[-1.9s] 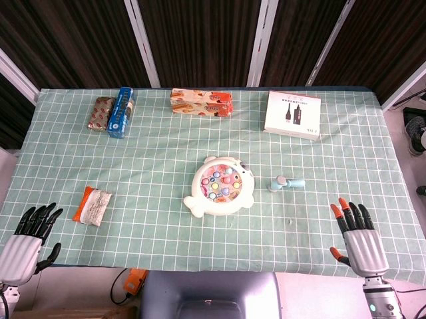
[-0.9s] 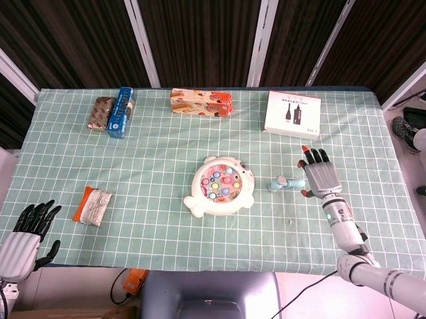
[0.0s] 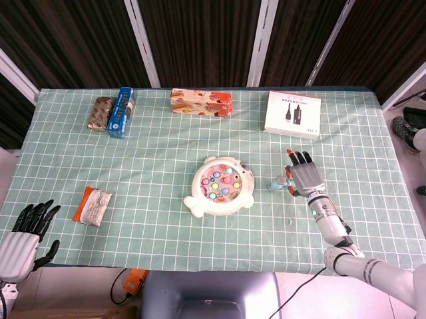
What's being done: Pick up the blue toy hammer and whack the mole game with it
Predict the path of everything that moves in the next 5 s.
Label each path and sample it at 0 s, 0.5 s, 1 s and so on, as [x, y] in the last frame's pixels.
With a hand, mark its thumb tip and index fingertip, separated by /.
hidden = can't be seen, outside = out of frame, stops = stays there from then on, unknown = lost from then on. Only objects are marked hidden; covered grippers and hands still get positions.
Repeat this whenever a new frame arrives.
blue toy hammer: [286, 183] [286, 183] [286, 183] [286, 184] [287, 184] [288, 183] [289, 182] [290, 182] [290, 181] [290, 178] [275, 170]
right robot hand: [290, 187]/[288, 176] [287, 188]/[286, 177] [286, 187]/[286, 177] [286, 188]/[286, 178] [287, 188]/[287, 178] [287, 187]/[287, 178] [288, 186]/[288, 178] [288, 186]/[288, 178] [288, 186]/[288, 178] [287, 183]/[289, 175] [274, 175]/[275, 167]

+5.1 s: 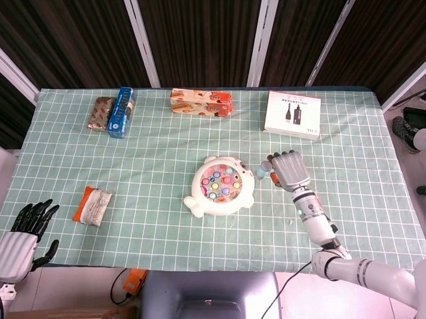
blue toy hammer: [273, 169] [244, 166] [238, 170] [240, 171] [242, 170] [243, 166] [244, 165] [245, 164] [268, 170] [283, 179] [283, 181]
left robot hand: [57, 240]/[58, 206] [53, 240]/[55, 205] [51, 240]/[51, 205] [51, 241]/[52, 205] [50, 240]/[51, 205] [50, 240]/[50, 205] [49, 240]/[49, 204] [48, 240]/[48, 204] [51, 240]/[51, 205] stops
right robot hand: [272, 174]/[273, 165] [240, 172]/[238, 164] [233, 175]/[229, 167] [234, 177]/[231, 169] [236, 176]/[233, 168] [238, 172]/[234, 164] [238, 171]/[234, 163] [240, 171]/[236, 162] [265, 177]/[263, 167] [280, 186]/[278, 176] [280, 188]/[278, 178]

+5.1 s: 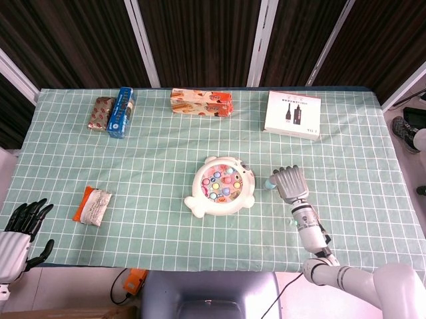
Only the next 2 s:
right robot hand: [280, 188]/[277, 178] [279, 189]/[277, 177] [279, 190]/[275, 173] [285, 197]/[279, 170] [292, 206]/[284, 169]

